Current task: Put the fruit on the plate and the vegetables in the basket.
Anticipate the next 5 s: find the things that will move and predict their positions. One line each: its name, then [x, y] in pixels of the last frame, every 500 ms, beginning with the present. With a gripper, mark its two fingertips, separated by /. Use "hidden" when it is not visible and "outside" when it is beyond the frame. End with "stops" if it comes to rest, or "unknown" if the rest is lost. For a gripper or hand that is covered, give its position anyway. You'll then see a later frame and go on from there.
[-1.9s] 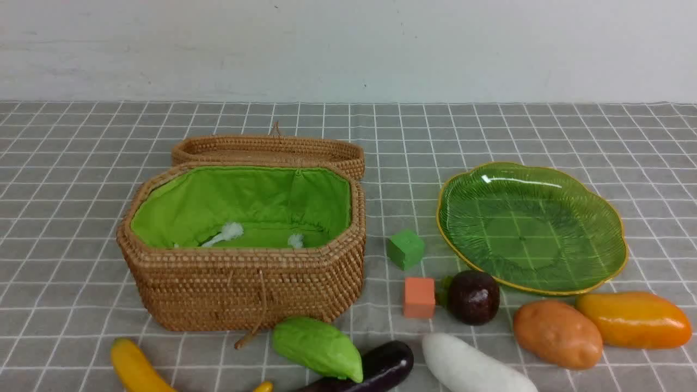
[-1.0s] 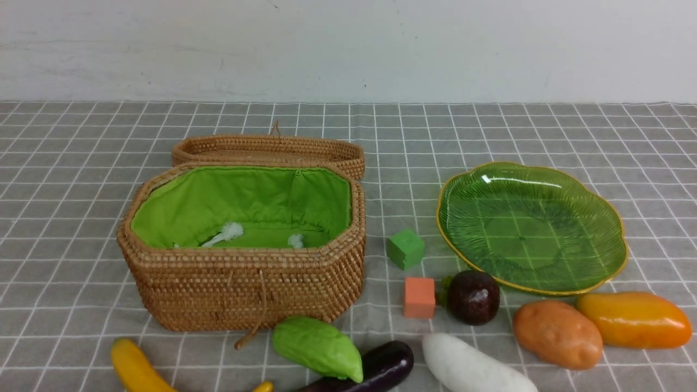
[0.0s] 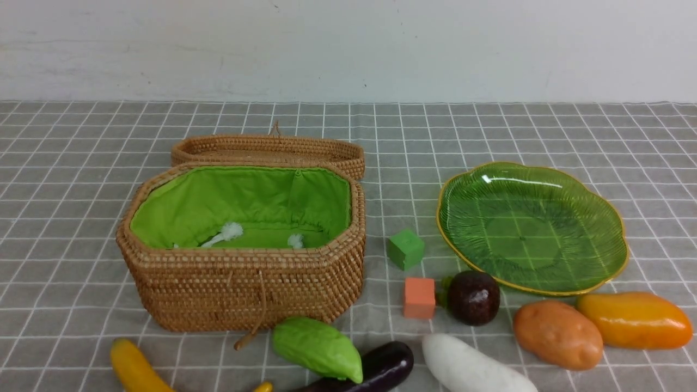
yellow banana: [161, 383] [161, 383] [161, 384] [161, 385] [161, 386] [173, 347] [193, 281] [213, 216] [473, 256] [504, 248] [518, 244]
purple eggplant: [362, 373] [362, 373] [362, 373] [362, 373] [362, 373] [359, 371] [355, 368] stops
robot's left gripper: outside outside outside/[7, 279] [39, 374]/[76, 356] [105, 387]/[159, 357] outside/[147, 383] [36, 350]/[77, 339] [225, 146]/[254, 144] [478, 188]/[505, 193] [496, 168]/[539, 169] [470, 131]/[523, 135]

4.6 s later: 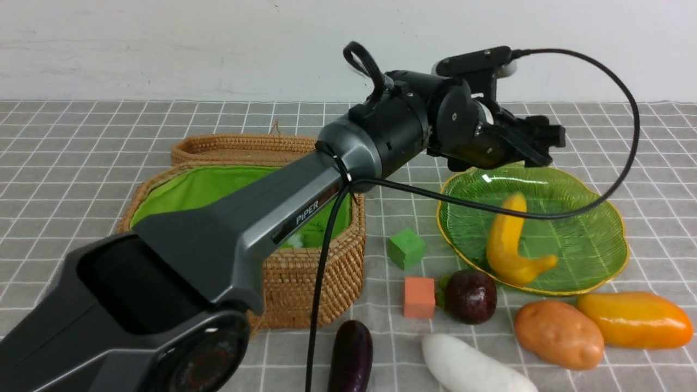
yellow banana: [511, 246] [520, 244] [530, 242] stops
green gourd: hidden hidden hidden hidden hidden hidden hidden [254, 204] [262, 142] [267, 168] [278, 238]
robot's left gripper: [497, 158]/[548, 154] [449, 96]/[502, 102] [187, 119]/[242, 134] [159, 358]/[206, 385] outside outside outside [194, 152]/[216, 201] [226, 158]/[248, 188] [231, 170]/[258, 199] [207, 150]/[249, 188]

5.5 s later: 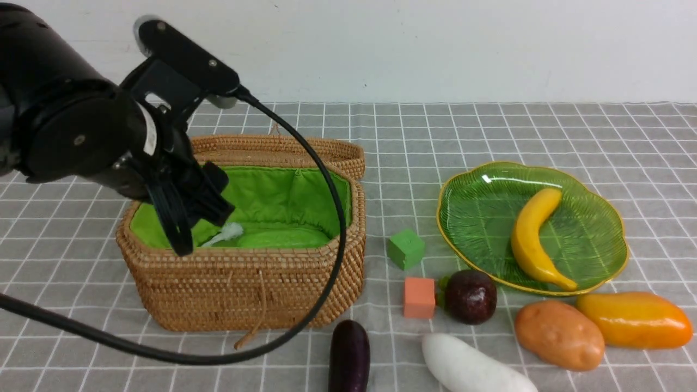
purple eggplant: [350, 365] [350, 365] [350, 365] hidden hidden hidden [364, 335] [251, 103] [248, 189] hidden hidden
robot's left gripper: [159, 165]/[208, 199] [259, 281]/[313, 292] [298, 336]/[350, 364] [307, 387]/outside [329, 379]/outside outside [344, 359]/[384, 368] [247, 124]/[284, 108] [240, 202]/[266, 179] [240, 219]/[276, 188] [239, 216]/[276, 184]

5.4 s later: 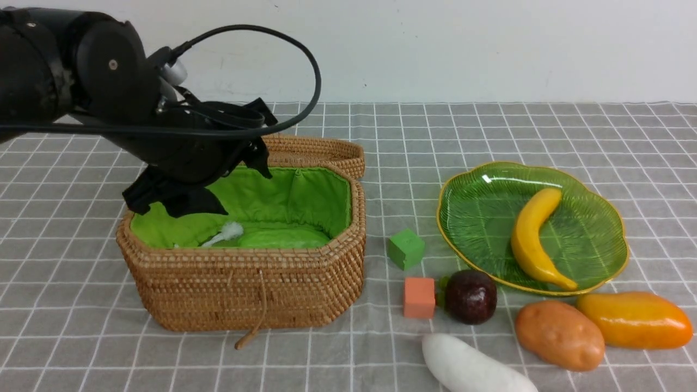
robot's left gripper: [223, 204]/[265, 174] [100, 210]/[147, 196] outside outside outside outside outside outside stops

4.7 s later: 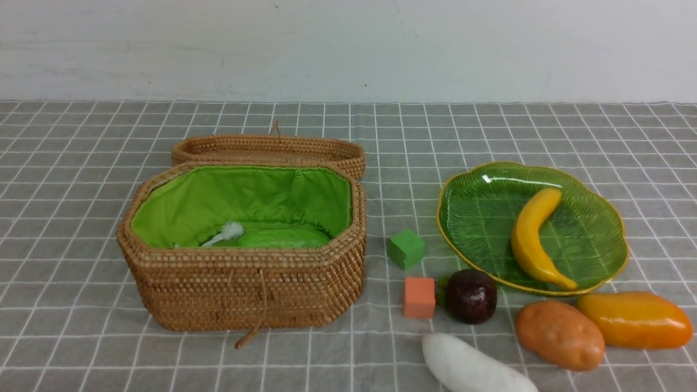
brown potato: [559, 334] [559, 334] [559, 334] [559, 334] [557, 330] [554, 325] [509, 312] [400, 276] [290, 239] [236, 232] [222, 228]
robot's right gripper: outside outside outside [583, 338]/[626, 333] [544, 334]/[592, 314] [538, 341]/[577, 319] [520, 278]/[560, 261] [268, 157]/[307, 135] [258, 192]/[304, 176] [366, 229]/[394, 199] [484, 388]/[517, 359]

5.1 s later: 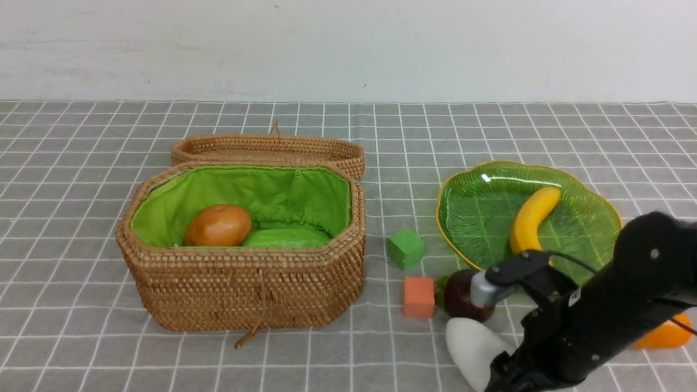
white radish with leaves: [487, 364] [401, 286] [299, 166] [283, 159] [304, 210] stops
dark purple mangosteen: [469, 296] [469, 296] [469, 296] [469, 296] [469, 296] [469, 296] [466, 297] [473, 269] [487, 223] [491, 202] [492, 229]
robot's right gripper: outside/[520, 373] [443, 384]/[468, 358] [263, 125]/[298, 107] [255, 182]/[291, 167] [394, 171]/[431, 154] [451, 278]/[497, 268] [446, 300]/[492, 296] [445, 315]/[488, 310] [476, 202]/[519, 206] [470, 201]/[519, 209] [572, 231]/[615, 206]

